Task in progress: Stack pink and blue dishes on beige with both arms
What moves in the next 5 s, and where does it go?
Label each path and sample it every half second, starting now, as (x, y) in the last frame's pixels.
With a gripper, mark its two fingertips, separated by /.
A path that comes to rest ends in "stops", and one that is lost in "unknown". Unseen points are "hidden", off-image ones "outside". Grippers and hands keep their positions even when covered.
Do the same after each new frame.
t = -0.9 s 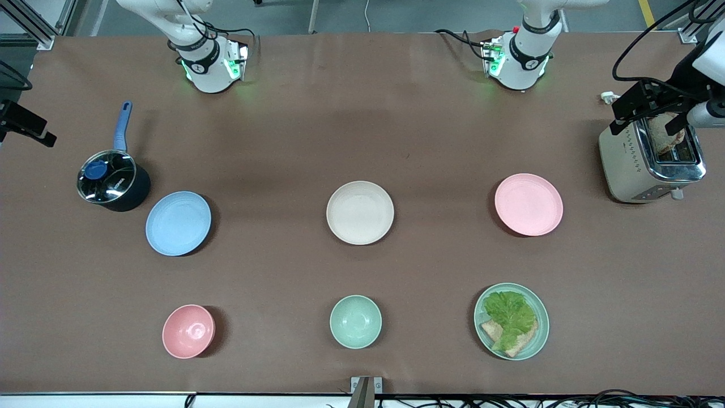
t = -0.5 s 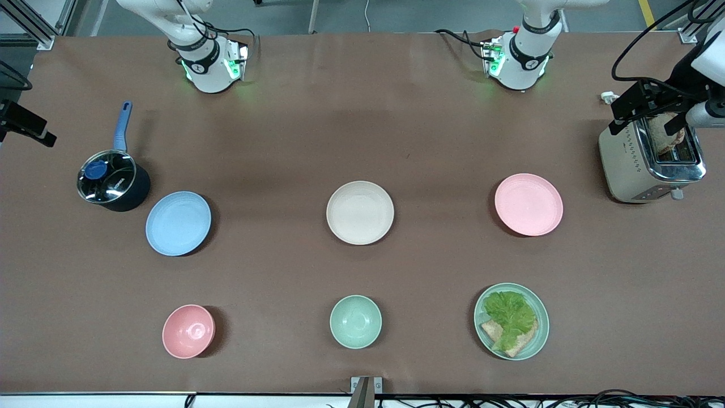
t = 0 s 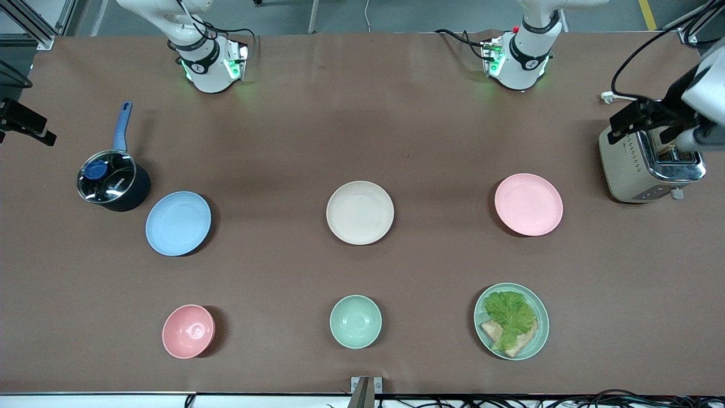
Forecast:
pink plate: (529, 204) (529, 204) (529, 204) (521, 206) (508, 209) (470, 211) (383, 212) (359, 213) stops
blue plate: (178, 223) (178, 223) (178, 223) (178, 223) (178, 223) (174, 224) (163, 227) (172, 233) (231, 227) (293, 219) (344, 202)
robot's left gripper: (611, 140)/(659, 140) (583, 194)/(621, 198) (554, 216)/(584, 223) (544, 218)/(562, 223) (557, 220)/(560, 221) (500, 212)/(502, 212) (415, 209)/(417, 209) (388, 207)/(390, 206) (389, 201)/(393, 201) (399, 207)/(423, 206) (481, 207)/(519, 208)
robot's right gripper: (5, 139)/(52, 141) (33, 183)/(72, 184) (96, 222)/(123, 221) (126, 225)/(146, 221) (143, 222)/(156, 220) (153, 220)/(158, 219) (137, 224)/(138, 224) (136, 223)/(137, 224) (180, 222)/(181, 223) (261, 208)/(262, 208) (318, 187)/(319, 188)

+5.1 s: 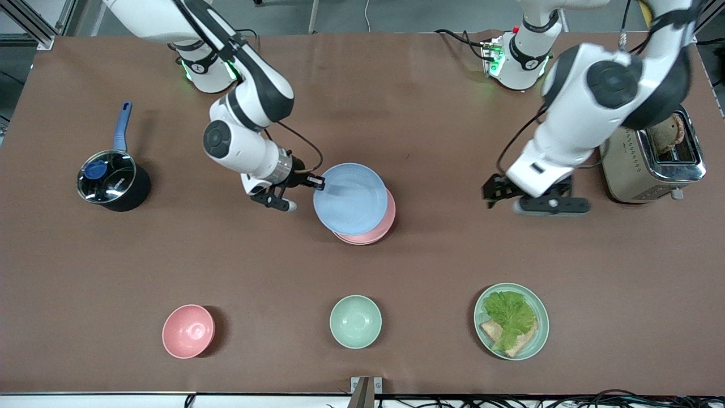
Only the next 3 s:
robot's left gripper: (492, 205)/(531, 206) (587, 166)/(635, 171) (645, 133)/(704, 139) (647, 125)/(702, 128) (634, 127)/(688, 130) (646, 129)/(699, 128) (643, 129)/(696, 128)
robot's right gripper: (321, 186)/(322, 187) (329, 190)/(330, 191) (328, 193)/(330, 193) (319, 191)/(336, 196) (211, 178)/(243, 186) (77, 172)/(114, 182) (21, 133)/(64, 139)

